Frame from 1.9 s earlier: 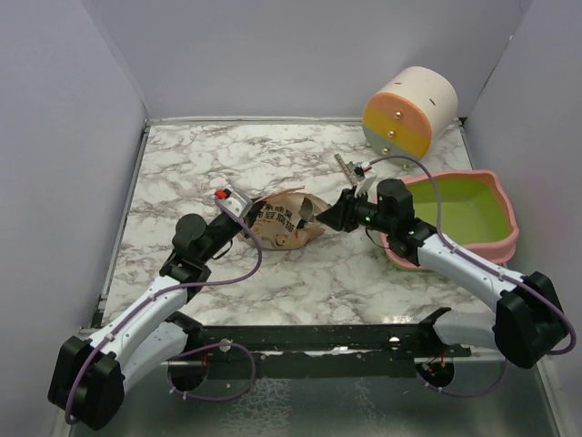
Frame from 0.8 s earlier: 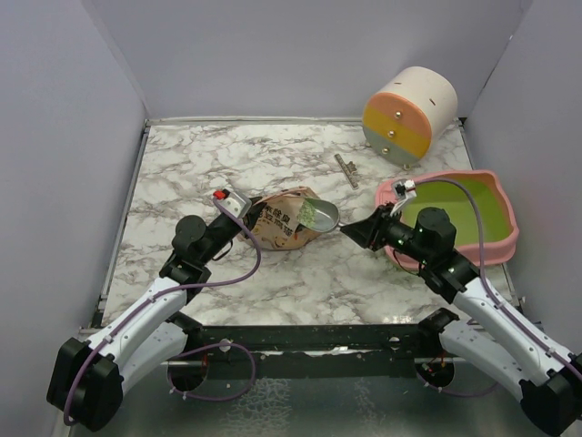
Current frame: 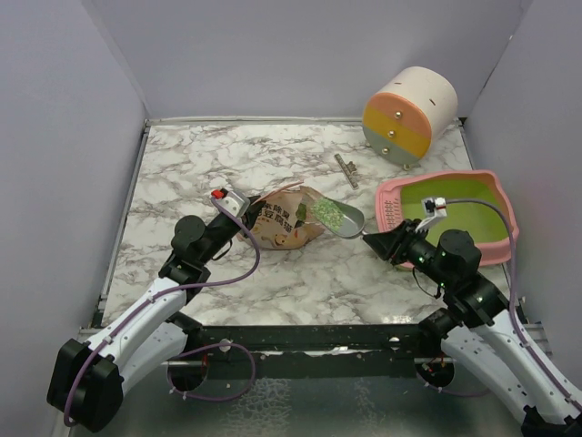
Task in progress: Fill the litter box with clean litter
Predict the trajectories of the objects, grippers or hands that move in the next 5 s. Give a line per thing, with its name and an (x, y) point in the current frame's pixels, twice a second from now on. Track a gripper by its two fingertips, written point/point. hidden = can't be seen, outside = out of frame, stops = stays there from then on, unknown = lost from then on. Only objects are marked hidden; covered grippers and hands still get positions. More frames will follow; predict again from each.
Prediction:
metal scoop: (348, 224) (369, 218) (408, 211) (434, 213) (455, 218) (472, 217) (466, 215) (456, 214) (450, 217) (444, 220) (431, 220)
robot's right gripper: (366, 234)/(370, 234) (386, 230)/(391, 231) (420, 224)/(425, 226) (447, 229)/(454, 232) (461, 233)/(468, 236) (483, 232)/(491, 236) (476, 230)/(485, 233) (463, 228)/(471, 230) (462, 231)/(470, 233) (451, 236)/(459, 239) (431, 234)/(439, 236)

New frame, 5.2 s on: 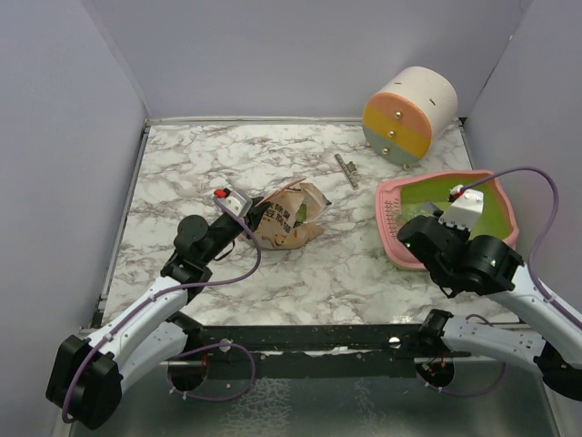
metal scoop: (423, 219) (425, 215) (426, 213) (425, 213) hidden hidden hidden hidden hidden (425, 115) (380, 140)
robot's right gripper: (431, 233)/(439, 235) (432, 228)/(441, 230) (435, 227)/(443, 229) (431, 229)/(439, 230) (424, 229)/(433, 231) (422, 229)/(431, 230) (415, 229)/(423, 230) (410, 216)/(418, 215) (428, 143)/(437, 143) (431, 121)/(438, 121) (399, 144)/(405, 143)

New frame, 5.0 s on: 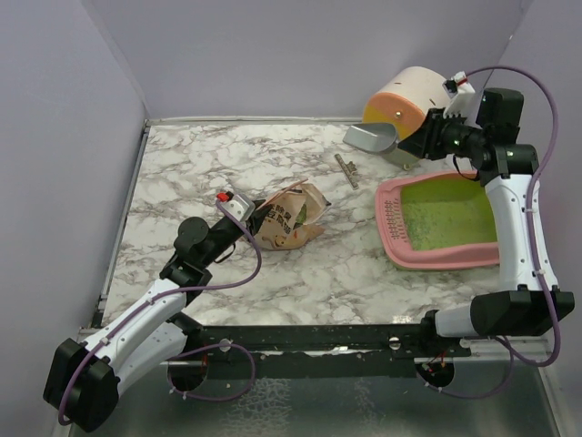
metal scoop: (380, 140) (370, 145) (357, 168) (343, 185) (323, 198) (312, 195) (306, 199) hidden hidden hidden hidden
robot's left gripper: (269, 201)/(273, 205) (269, 202)/(269, 202) (263, 193)/(263, 193) stops
robot's right gripper: (400, 144)/(405, 143) (397, 145)/(401, 143) (379, 169)/(383, 167) (362, 184)/(367, 181) (339, 197)/(343, 194) (321, 192)/(326, 189) (312, 202)/(317, 198) (305, 215)/(310, 211) (299, 218)/(303, 215) (296, 216)/(300, 214) (299, 211)/(302, 209)

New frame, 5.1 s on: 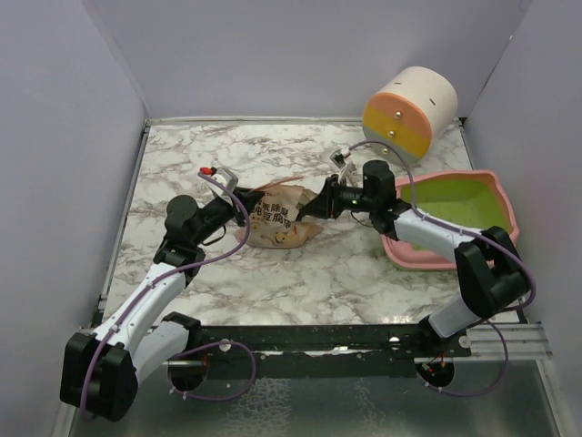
metal scoop: hidden (308, 196) (307, 198) (302, 201) (296, 204) hidden hidden hidden (316, 203) (323, 208) (324, 210)
robot's right gripper: (300, 210)/(302, 208) (307, 188)/(311, 185) (322, 194)/(327, 191) (302, 204)/(307, 199) (295, 209)/(300, 206) (285, 214)/(289, 211) (287, 216)/(290, 214) (300, 215)/(302, 215) (325, 204)/(327, 203) (339, 213)/(339, 212) (337, 215)/(337, 214)

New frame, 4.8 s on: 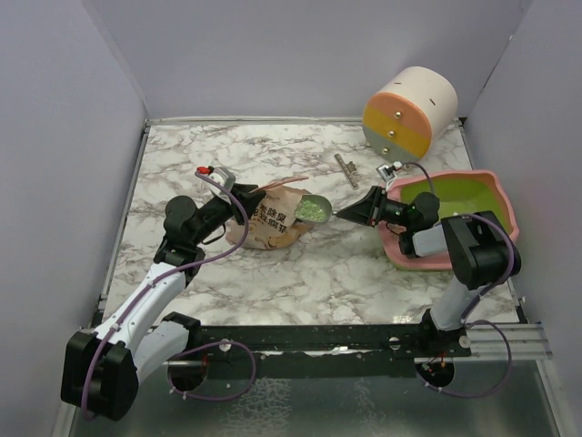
metal scoop: (324, 211) (324, 208) (333, 199) (347, 198) (369, 190) (398, 183) (433, 176) (452, 191) (481, 203) (488, 199) (465, 206)
robot's right gripper: (337, 214)/(337, 214) (341, 211)/(341, 210) (356, 198)/(357, 197) (371, 199)/(372, 199) (394, 194)/(395, 194) (422, 191)/(424, 192) (452, 186)/(455, 188) (467, 198)/(472, 202) (491, 207)/(498, 211) (499, 201)/(507, 204) (472, 204)/(480, 207)

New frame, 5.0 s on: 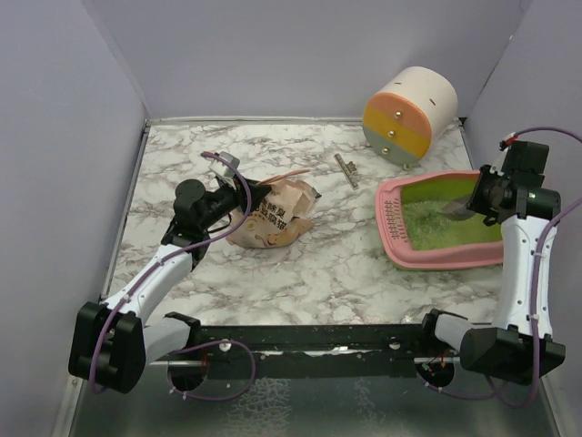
brown paper litter bag: (274, 213) (274, 213) (274, 213) (273, 215) (272, 215) (286, 209) (307, 201) (310, 205) (309, 204) (308, 203) (300, 200)
metal scoop: (465, 206) (456, 193) (397, 182) (354, 188) (326, 192) (321, 198) (330, 199) (329, 203) (326, 204) (320, 205) hidden
robot's left gripper: (267, 184)/(271, 186) (269, 185)/(270, 186) (266, 188)/(267, 189) (263, 192)/(264, 192) (266, 188)/(267, 188) (287, 176)/(288, 176) (294, 174)/(295, 174) (289, 182)/(290, 183) stops
robot's right gripper: (472, 204)/(480, 207) (466, 192)/(474, 194) (416, 181)/(422, 181) (373, 187)/(378, 184) (342, 184)/(346, 182) (321, 197)/(325, 193) (335, 199)/(340, 196) (337, 199)/(342, 196) (329, 202)/(335, 200) (315, 203)/(321, 201) (301, 206)/(306, 204)

